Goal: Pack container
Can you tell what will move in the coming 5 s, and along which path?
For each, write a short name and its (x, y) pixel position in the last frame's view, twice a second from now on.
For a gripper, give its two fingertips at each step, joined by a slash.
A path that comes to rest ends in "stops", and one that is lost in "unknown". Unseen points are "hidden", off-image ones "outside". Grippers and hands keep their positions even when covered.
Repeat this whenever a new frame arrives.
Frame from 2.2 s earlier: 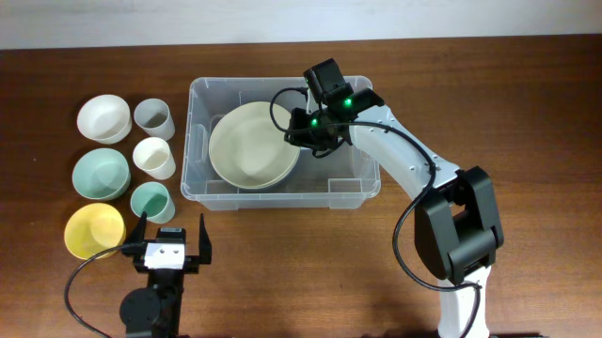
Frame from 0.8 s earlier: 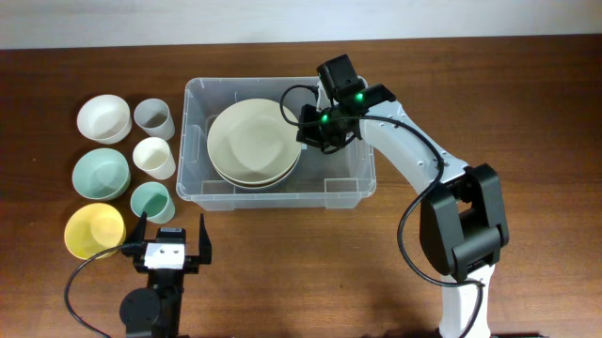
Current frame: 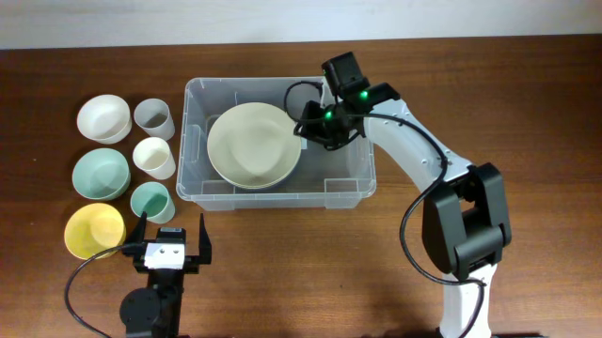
robot's left gripper: (144, 215)/(199, 215) (144, 215)/(199, 215) (144, 215)/(199, 215) (144, 215)/(199, 215) (144, 215)/(199, 215) (144, 215)/(199, 215) (144, 215)/(199, 215) (144, 215)/(199, 215) (142, 215)/(197, 215) (133, 206)/(193, 206) (122, 188)/(188, 191)
robot's right gripper: (296, 131)/(308, 136) (301, 125)/(321, 132) (310, 134)/(317, 136) (316, 132)/(323, 133) (439, 80)/(481, 103) (526, 137)/(567, 174) (524, 153)/(562, 190) stops

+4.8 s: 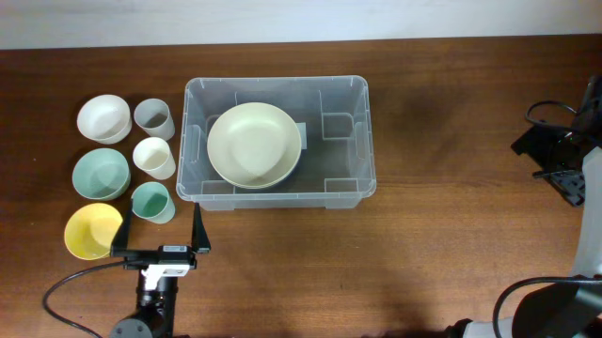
robot's left gripper: (132, 204)/(195, 205) (124, 116)/(189, 135) (105, 123)/(165, 132) (65, 141)/(118, 123) (36, 193)/(72, 152) (49, 210)/(82, 174) (48, 209)/(85, 178) (35, 194)/(75, 166) (54, 205)/(90, 181) (66, 196)/(76, 189) (65, 190)/(65, 190)

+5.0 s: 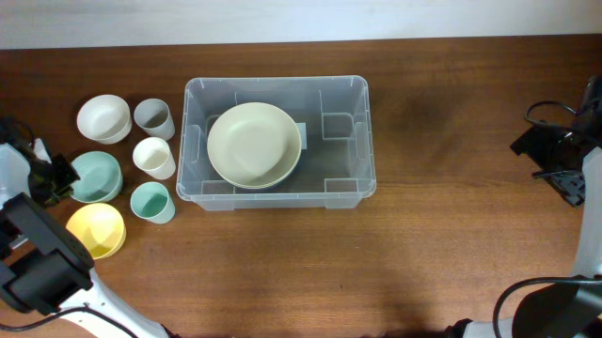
mint green bowl: (95, 177) (52, 140) (69, 72) (205, 92) (332, 111) (331, 118) (325, 130) stops
robot's left gripper: (65, 190)/(65, 190) (3, 155)/(3, 155) (68, 62)/(68, 62) (291, 66)/(291, 66) (307, 105)/(307, 105) (304, 112)/(309, 113) (294, 108)/(319, 113) (159, 54)/(211, 48) (61, 111)/(103, 84) (64, 149)/(97, 119) (68, 149)/(98, 120)

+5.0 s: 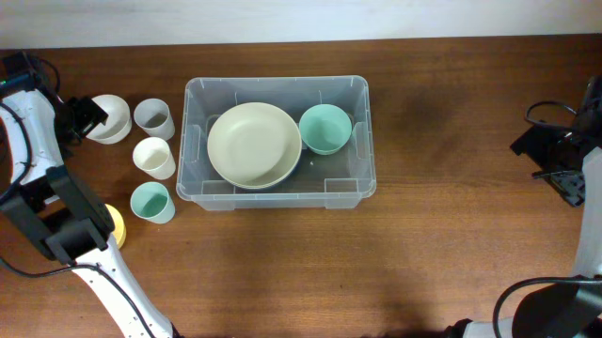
white bowl: (104, 119) (106, 120) (102, 129) (136, 90) (181, 38) (284, 60) (320, 105) (320, 114) (327, 118) (325, 127) (325, 127)
robot's left gripper: (68, 149)/(98, 120) (78, 158)/(105, 132) (84, 145)/(84, 145) (7, 135)/(7, 135) (133, 36)/(133, 36) (290, 71)/(290, 71) (297, 102)/(297, 102) (296, 109)/(298, 109) (304, 112)/(305, 113) (299, 111)/(311, 113) (256, 79)/(285, 79)

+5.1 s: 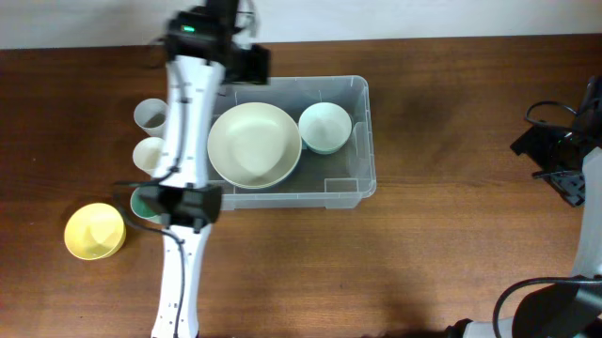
yellow bowl: (95, 231) (95, 231) (95, 231) (95, 231) (95, 231) (95, 231) (94, 226) (92, 218) (45, 197) (132, 32) (206, 64)
robot's left gripper: (227, 75)/(260, 74) (95, 59)/(145, 44) (33, 160)/(75, 123) (55, 233)/(82, 191) (61, 271)/(82, 229) (74, 273)/(93, 233) (77, 269)/(93, 233) (80, 245)/(80, 244) (35, 228)/(35, 227) (116, 46)/(116, 46) (291, 76)/(291, 76)

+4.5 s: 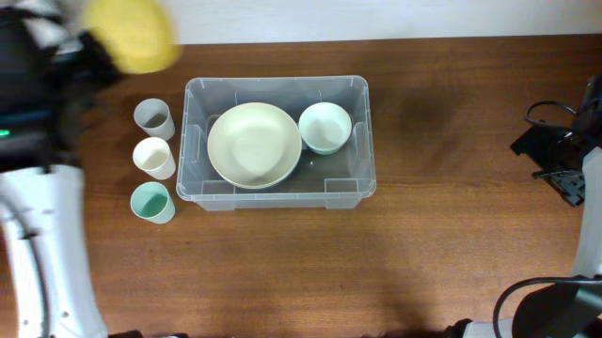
yellow bowl: (132, 32) (206, 64) (280, 96) (325, 117) (325, 120) stops
robot's left gripper: (116, 46)/(116, 46) (291, 76)/(291, 76) (299, 103)/(299, 103) (300, 114)/(300, 114) (296, 115)/(304, 115) (290, 91)/(314, 93) (150, 52)/(206, 43) (74, 79)/(122, 56) (106, 102)/(150, 86) (105, 124)/(146, 107) (128, 117)/(132, 116)

